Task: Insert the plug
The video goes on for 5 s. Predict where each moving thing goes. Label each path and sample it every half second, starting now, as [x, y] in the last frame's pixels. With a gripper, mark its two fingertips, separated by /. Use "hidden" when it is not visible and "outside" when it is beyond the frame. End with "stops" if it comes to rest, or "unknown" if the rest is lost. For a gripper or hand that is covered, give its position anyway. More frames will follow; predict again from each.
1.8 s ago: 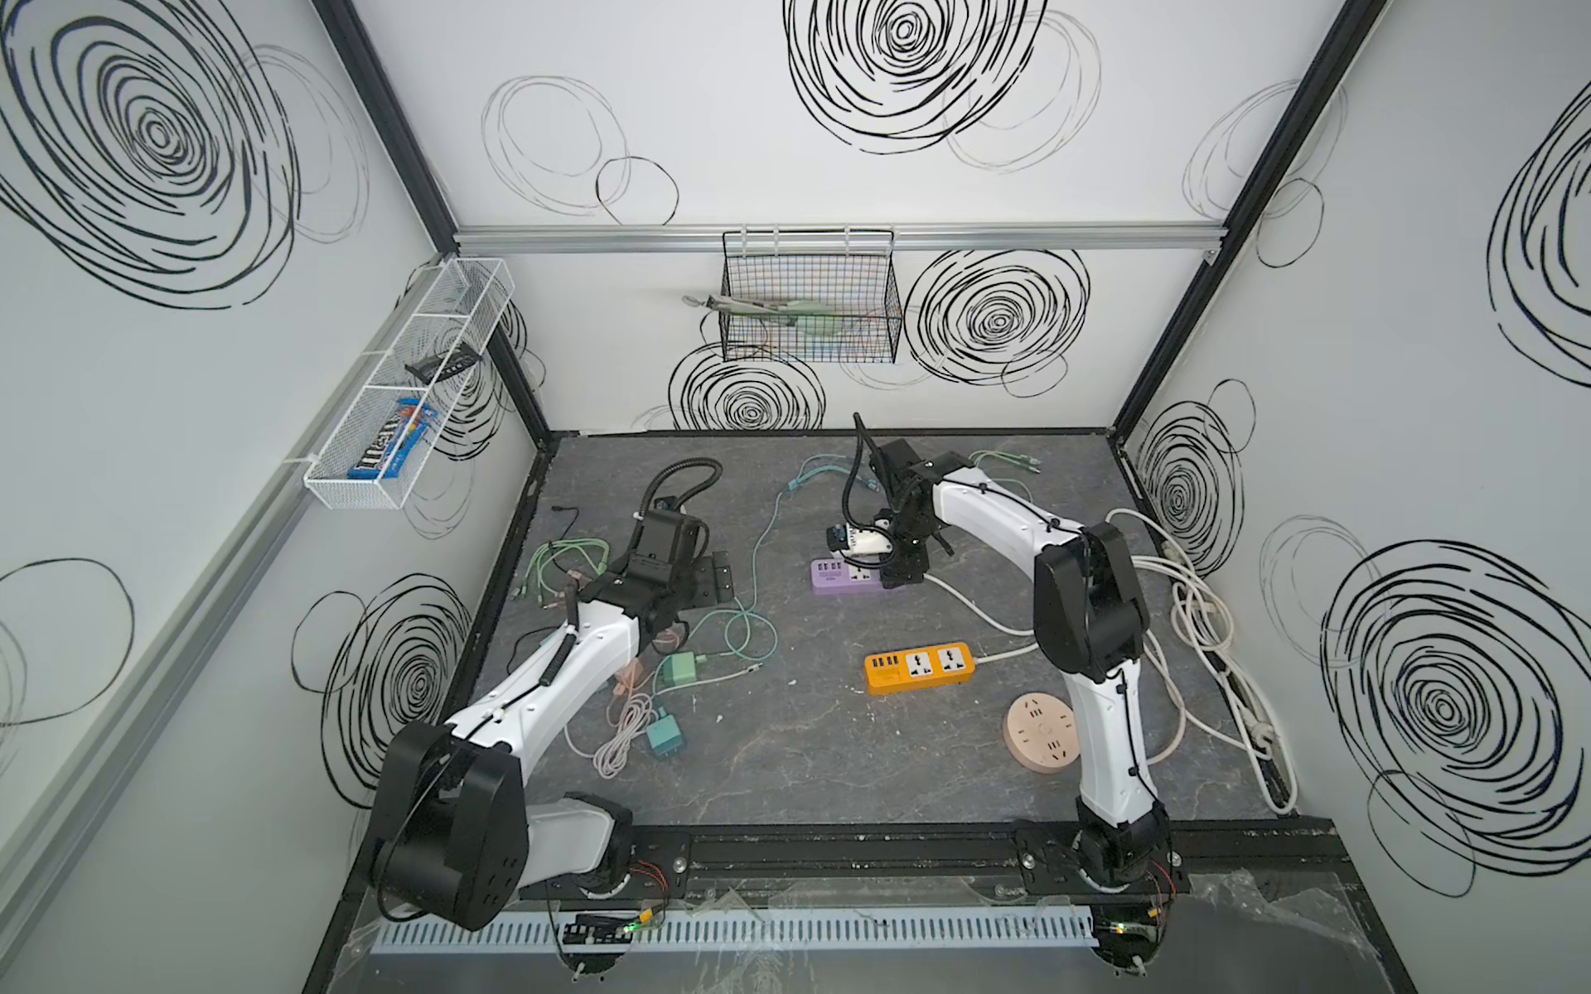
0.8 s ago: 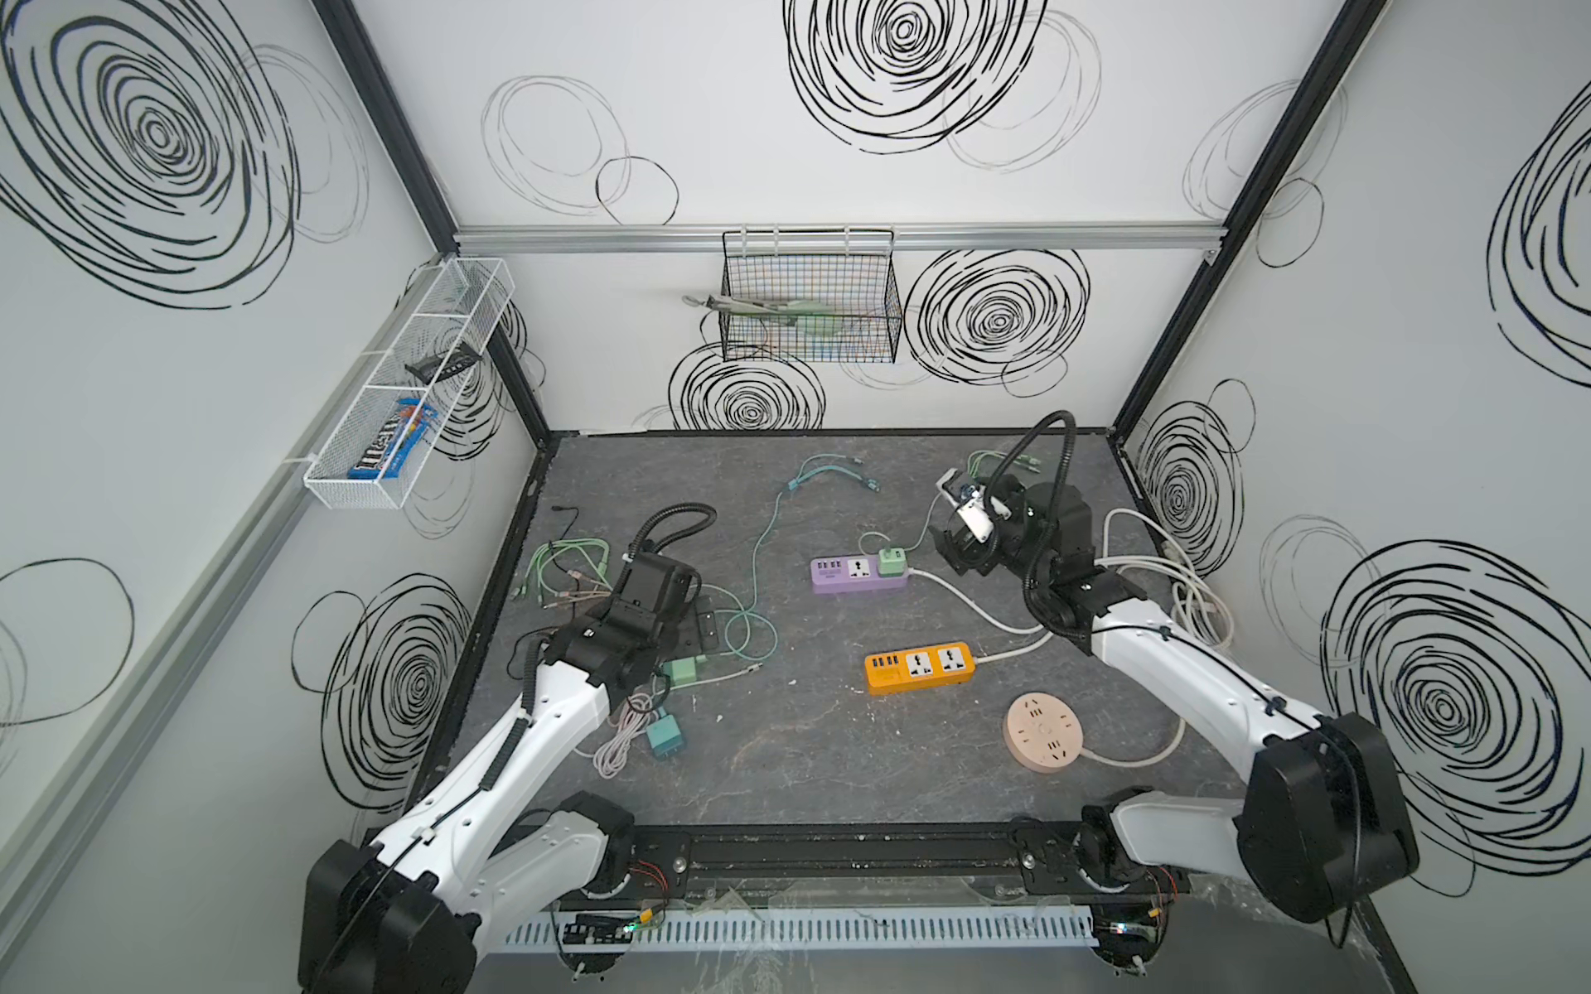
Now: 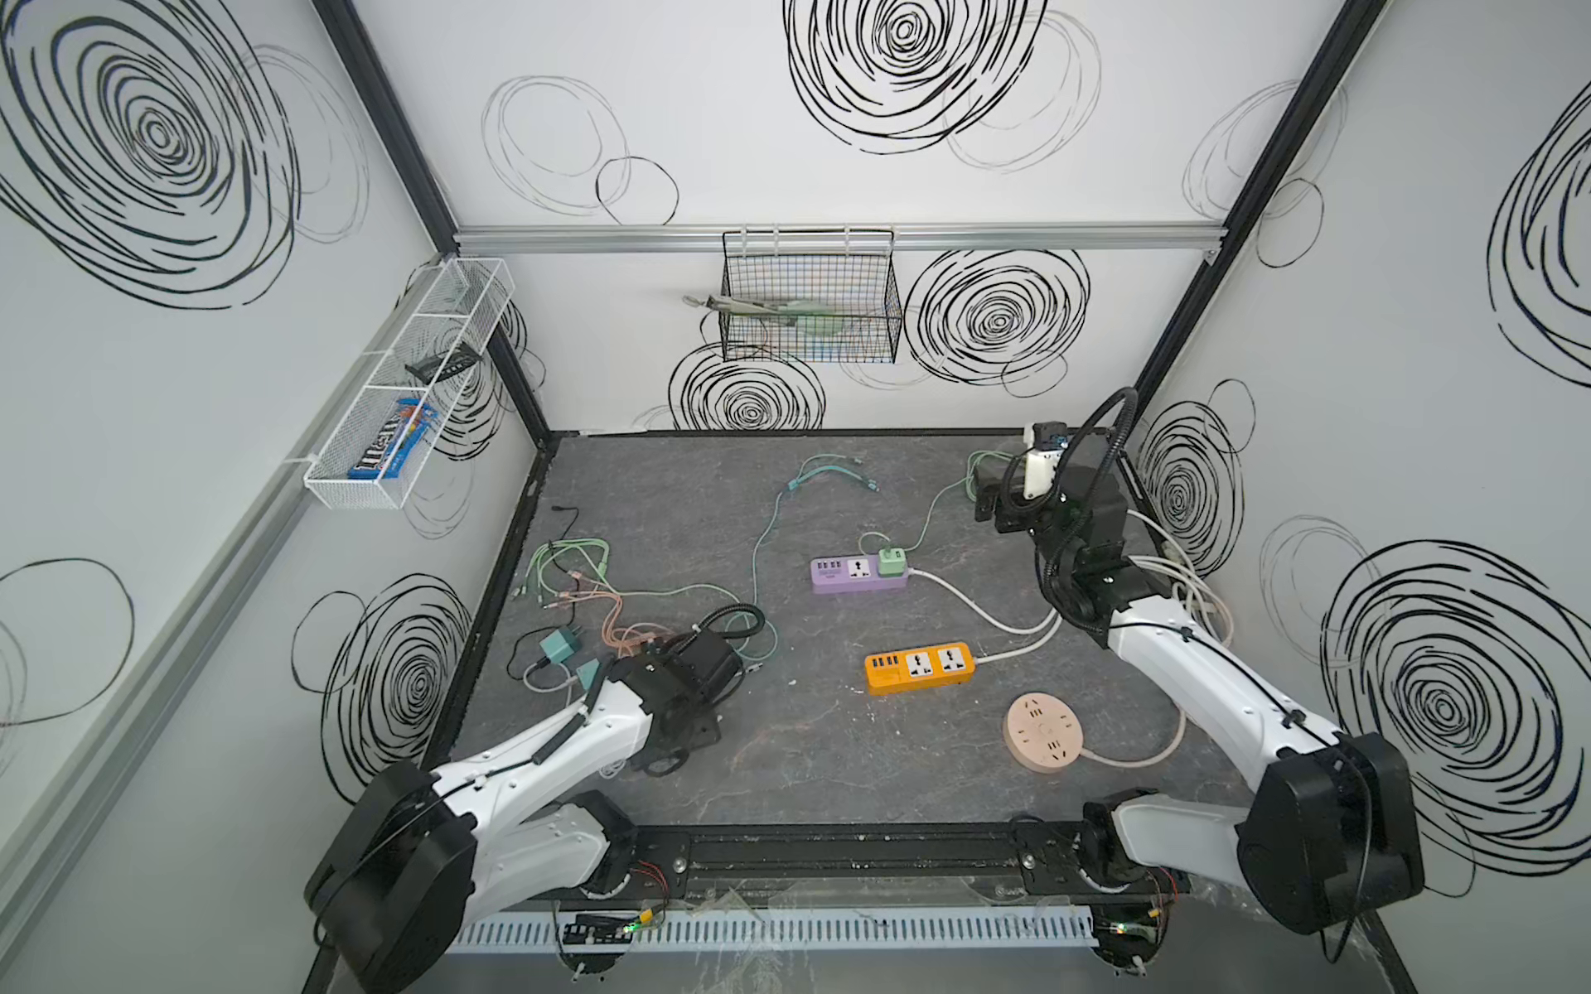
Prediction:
robot's left gripper: [652, 747]/[699, 730] [675, 731]/[704, 723] [746, 630]/[773, 625] [775, 660]/[801, 658] [791, 671]/[826, 673] [794, 629]/[851, 631] [704, 602]/[759, 585] [712, 610]/[765, 595] [716, 611]/[769, 597] [761, 600]/[806, 606] [800, 617]/[835, 635]
robot's right gripper: [979, 467]/[1042, 461] [987, 465]/[1051, 460] [963, 500]/[1018, 497] [941, 530]/[990, 525] [912, 553]/[963, 539] [895, 579]/[944, 561] [822, 676]/[859, 644] [816, 690]/[850, 662] [825, 678]/[842, 662] [830, 653]/[844, 630] [833, 651]/[843, 623]

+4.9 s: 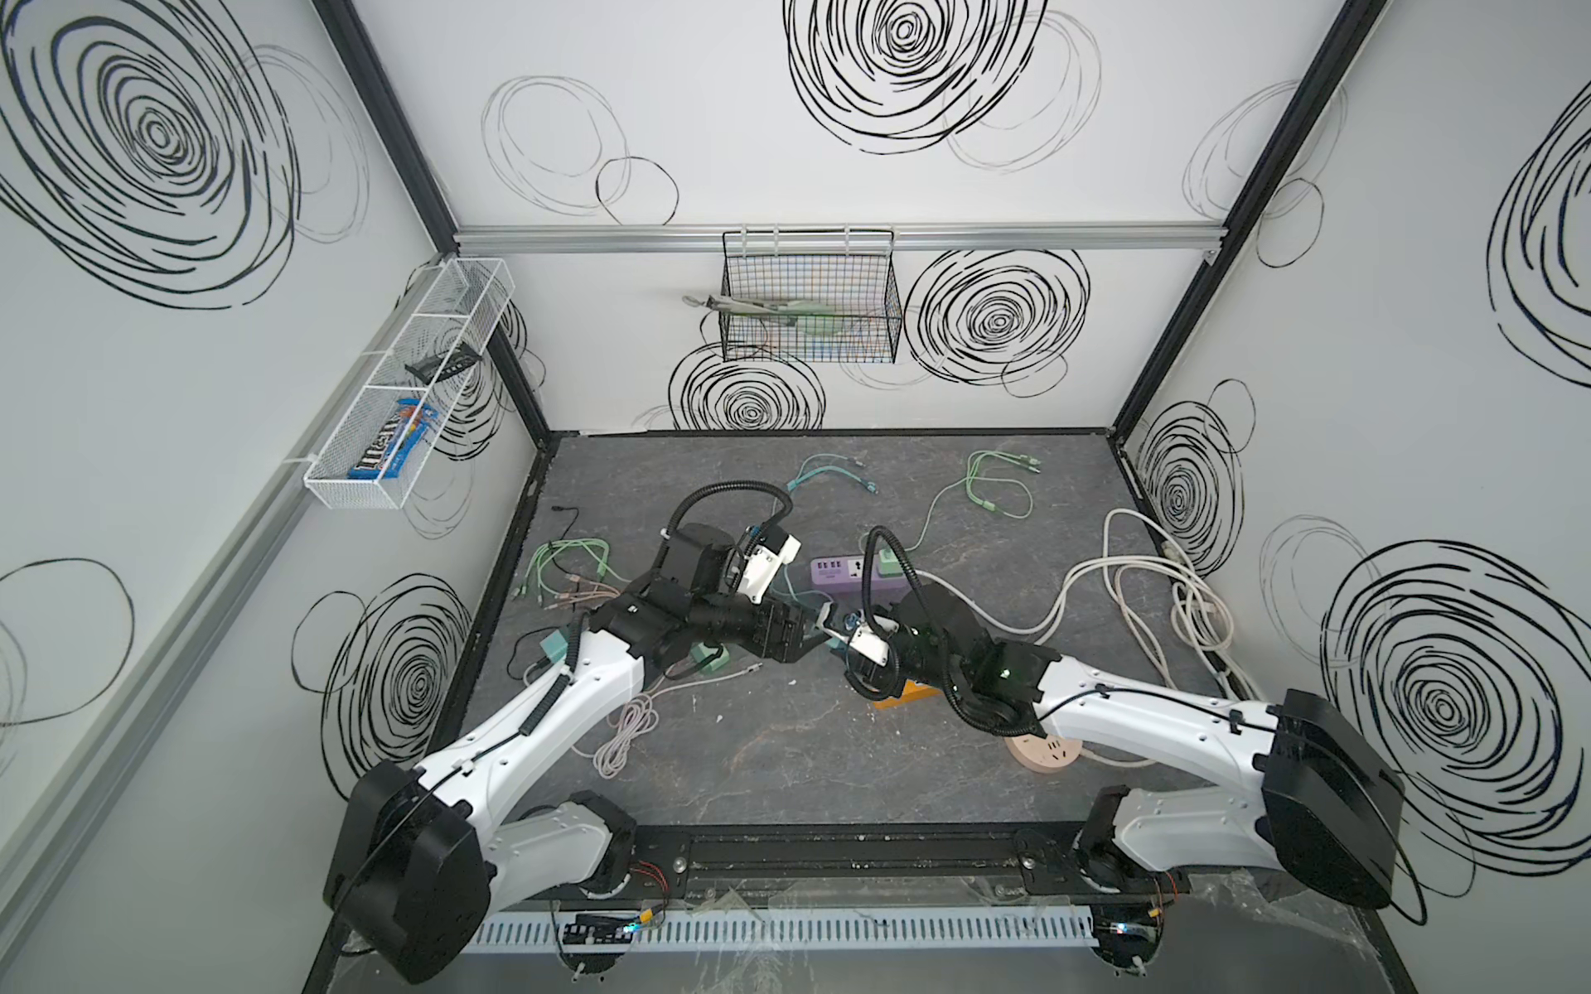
teal charger plug: [830, 631] [818, 631] [813, 628] [790, 574] [642, 368] [588, 285] [723, 401] [796, 465] [828, 524] hidden hidden
robot's left gripper: [797, 615]/[833, 633] [814, 626]/[838, 643] [822, 619]/[838, 629] [812, 611]/[822, 615] [615, 321]/[630, 317] [586, 281]/[603, 278] [722, 393]/[737, 397] [791, 475]/[801, 484] [823, 528]/[829, 541] [846, 558]/[849, 572] [852, 562]/[854, 575]
robot's right gripper: [833, 650]/[843, 623] [834, 654]/[840, 625] [830, 647]/[837, 618] [827, 659]/[845, 601] [858, 591]/[904, 541] [873, 566]/[926, 526] [900, 563]/[956, 534] [948, 544]/[1006, 538] [955, 546]/[1013, 544] [954, 552]/[1009, 550] [956, 559]/[1010, 558]

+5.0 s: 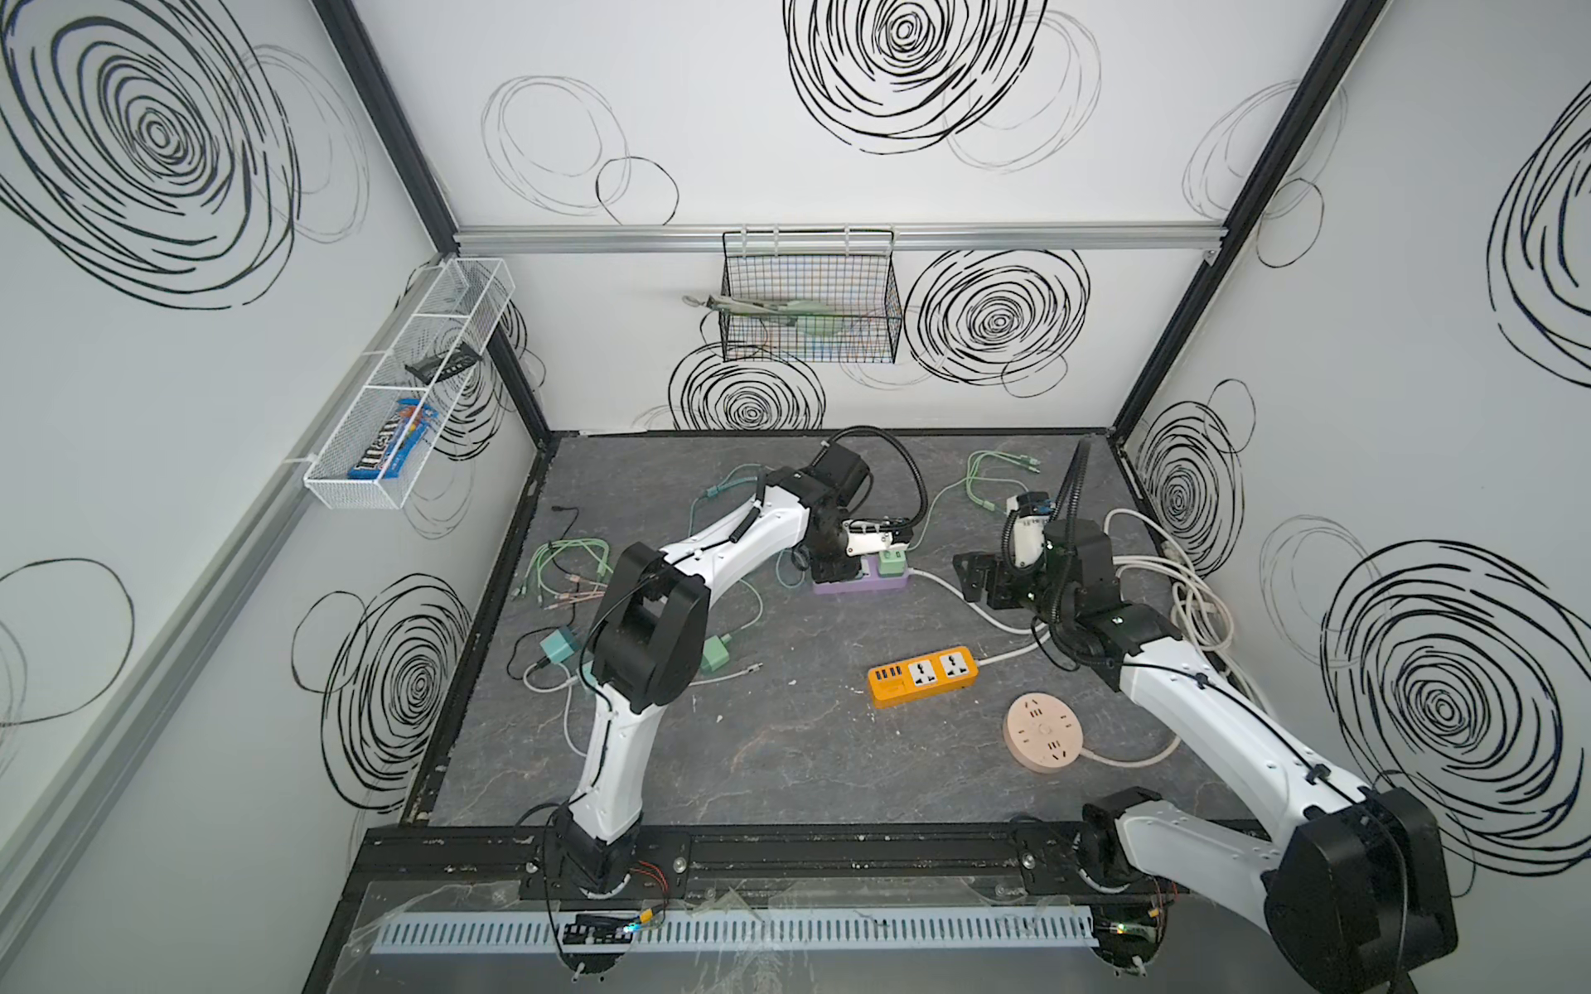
robot's left gripper: [852, 561]/[854, 575] [861, 559]/[862, 572] [863, 560]/[864, 573] [871, 557]/[871, 569] [871, 561]/[871, 573] [871, 558]/[872, 571] [853, 552]/[858, 598] [835, 523]/[856, 572] [818, 553]/[857, 575] [836, 613]/[849, 617] [821, 598]/[834, 600]
robot's right gripper: [956, 559]/[1010, 557] [957, 560]/[1011, 559] [958, 560]/[1012, 559] [956, 562]/[1009, 561] [939, 581]/[988, 581] [934, 578]/[981, 579] [940, 567]/[989, 567] [940, 567]/[987, 567] [924, 586]/[950, 593] [917, 602]/[920, 603] [909, 596]/[909, 596]

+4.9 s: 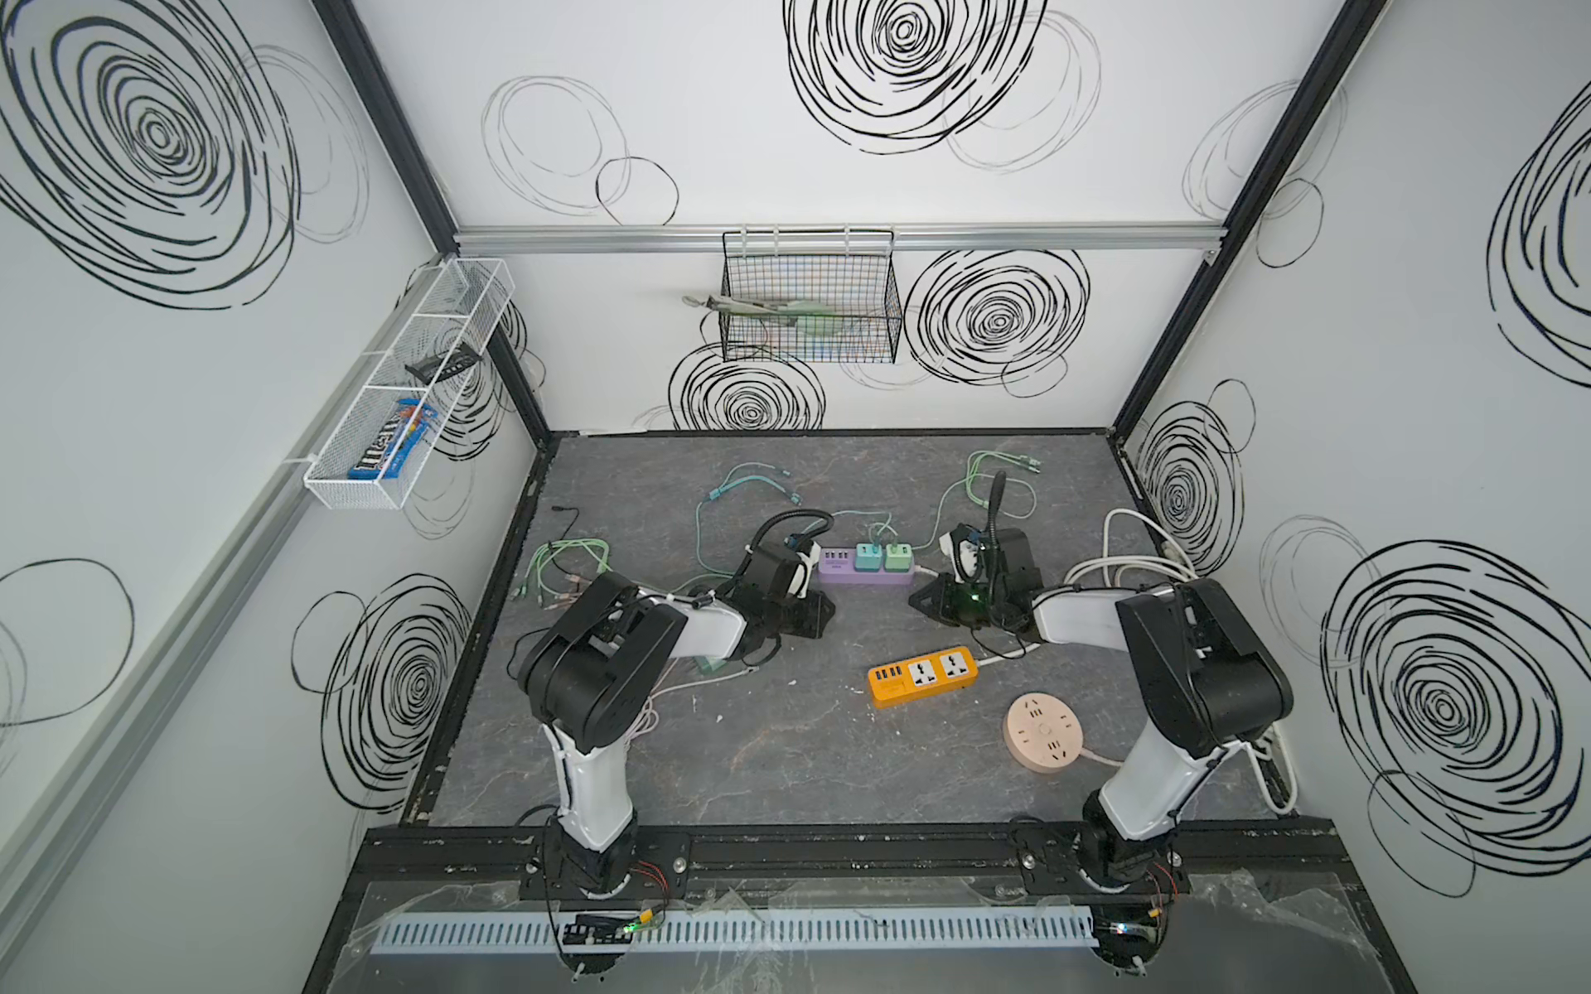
purple power strip: [865, 569] [865, 557] [865, 537] stops
orange power strip: [922, 673] [922, 673] [922, 673] [922, 673] [922, 673] [922, 673] [922, 673] [924, 677] [925, 682] [909, 665] [871, 635]
green charger plug: [897, 557] [897, 547] [896, 527] stops
teal charger plug: [868, 557] [868, 547] [866, 527] stops
robot's left gripper: [822, 607]/[835, 609] [830, 573]/[844, 574] [824, 542]/[840, 543] [810, 558]/[841, 560] [769, 534]/[818, 538] [736, 513]/[793, 515] [721, 497]/[778, 500] [717, 497]/[770, 497] [720, 498]/[772, 498] [697, 494]/[751, 488] [682, 501]/[738, 492]
robot's right gripper: [911, 600]/[911, 600] [900, 574]/[903, 574] [893, 547]/[901, 551] [905, 537]/[918, 542] [913, 544]/[943, 551] [898, 581]/[944, 566] [884, 657]/[910, 609] [918, 701]/[927, 649] [926, 704]/[929, 655] [908, 686]/[910, 652] [860, 650]/[862, 618]

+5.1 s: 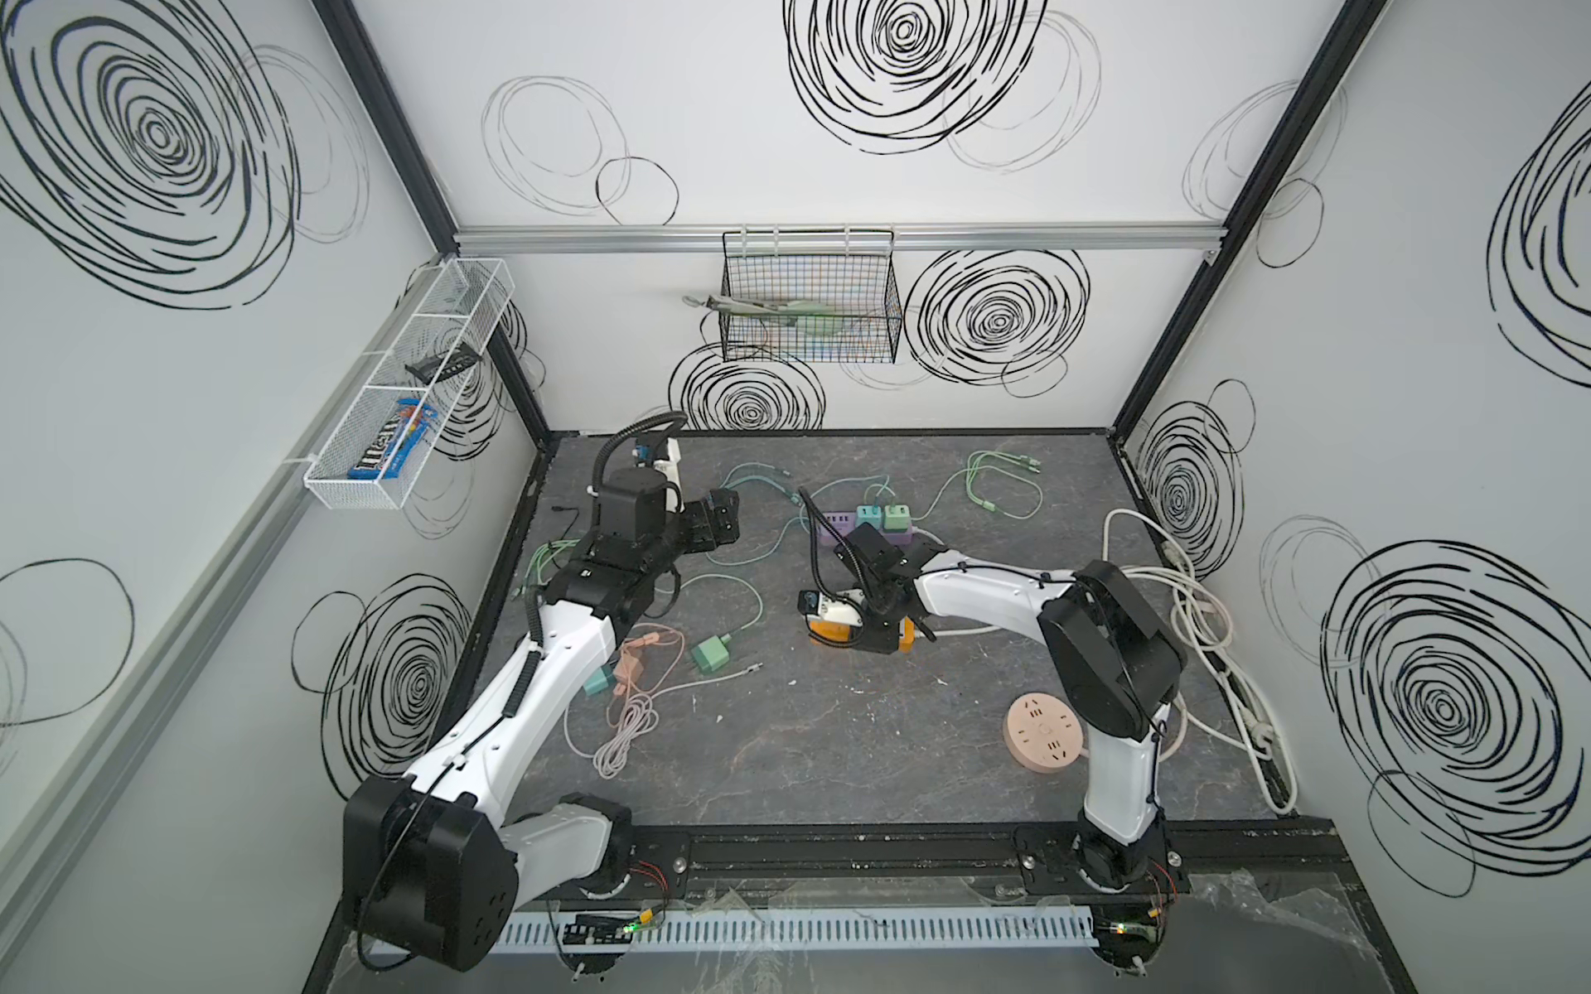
green charger plug: [713, 654] [713, 654] [713, 654] [713, 654] [713, 654] [708, 656] hidden hidden hidden hidden [813, 527]
robot's left gripper: [678, 505]/[735, 496] [668, 516]/[726, 506] [663, 532]/[722, 522] [667, 535]/[726, 527] [716, 557]/[776, 565] [708, 622]/[766, 626] [701, 640]/[757, 636] [731, 675]/[783, 680] [729, 678]/[764, 686] [734, 672]/[759, 678] [780, 572]/[806, 579]
robot's right gripper: [856, 647]/[858, 615] [848, 644]/[847, 610] [851, 663]/[848, 609] [843, 644]/[848, 584] [891, 538]/[940, 497] [932, 518]/[979, 509] [929, 522]/[974, 517] [926, 524]/[970, 519] [925, 527]/[969, 521] [926, 526]/[969, 521] [902, 544]/[942, 534]

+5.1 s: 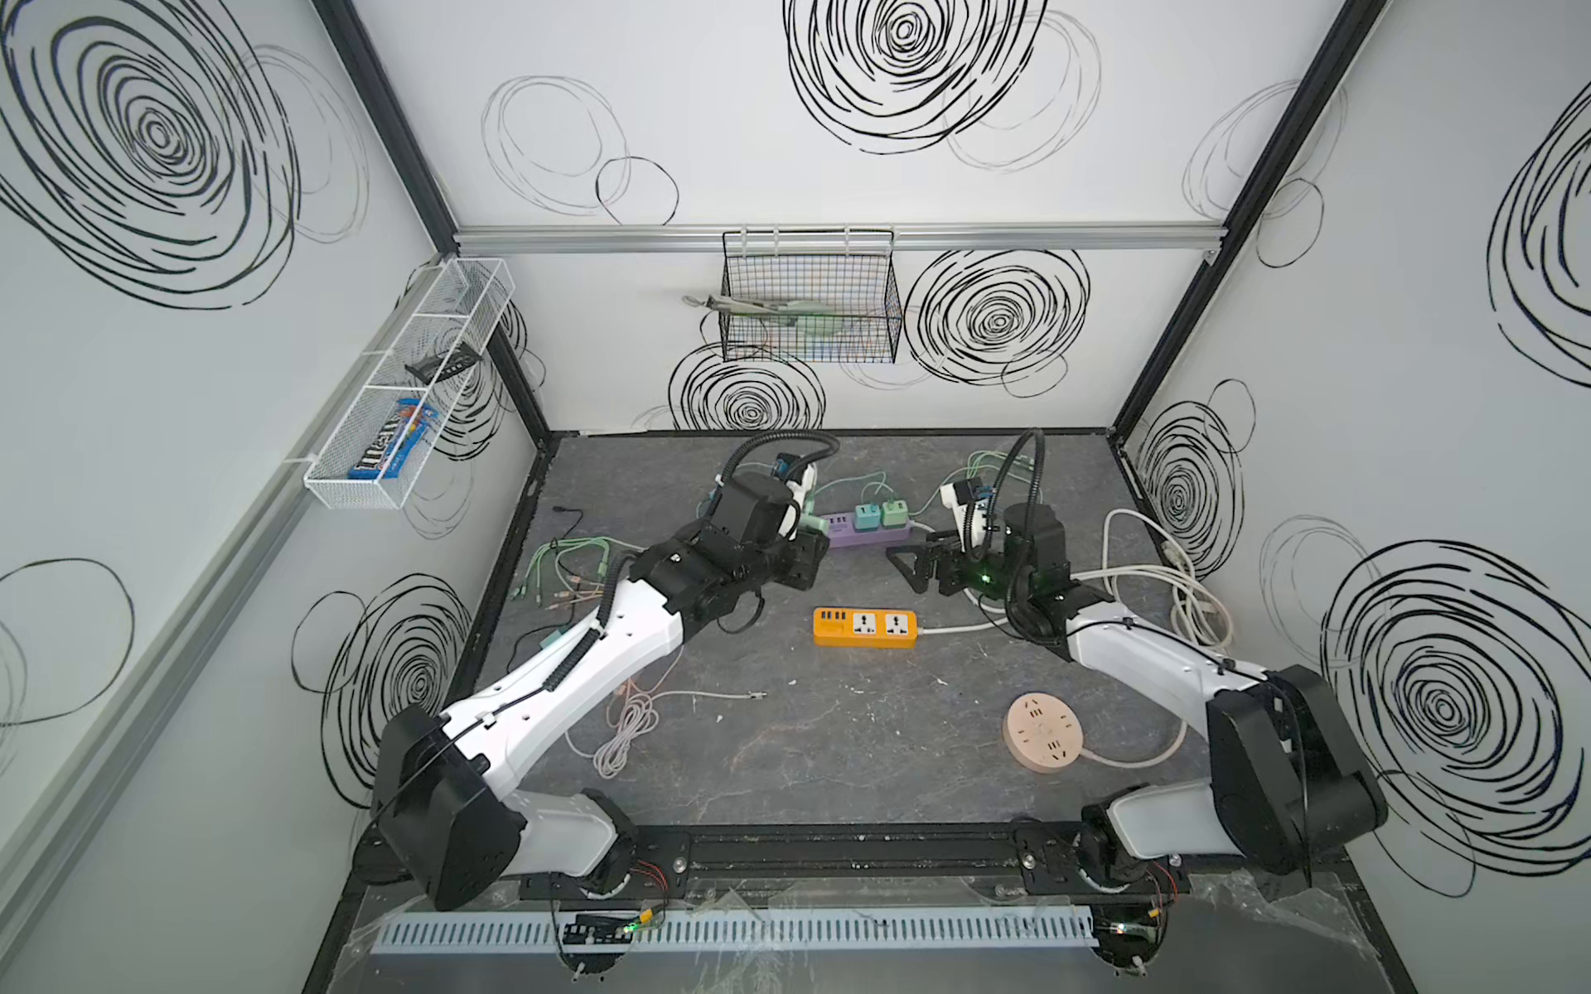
green charger plug: [813, 527] [892, 457] [935, 422] [907, 422] [849, 428] [812, 442] [892, 478] [974, 471] [980, 519] [968, 560] [957, 572]
robot's left gripper: [801, 533]/[827, 541] [904, 429]/[932, 444] [925, 427]/[953, 444] [900, 427]/[928, 442] [836, 425]/[865, 436] [803, 450]/[829, 465] [887, 483]/[910, 506] [964, 472]/[987, 495] [972, 549]/[992, 568] [956, 546]/[972, 567] [954, 574]/[963, 599]
robot's right gripper: [886, 552]/[924, 538] [849, 564]/[883, 542] [816, 584]/[843, 550] [731, 579]/[755, 547] [726, 555]/[727, 554] [822, 447]/[823, 446] [963, 404]/[964, 403] [1083, 366]/[1084, 366] [1069, 480]/[1112, 486] [1069, 510]/[1119, 535] [1044, 515]/[1083, 533]

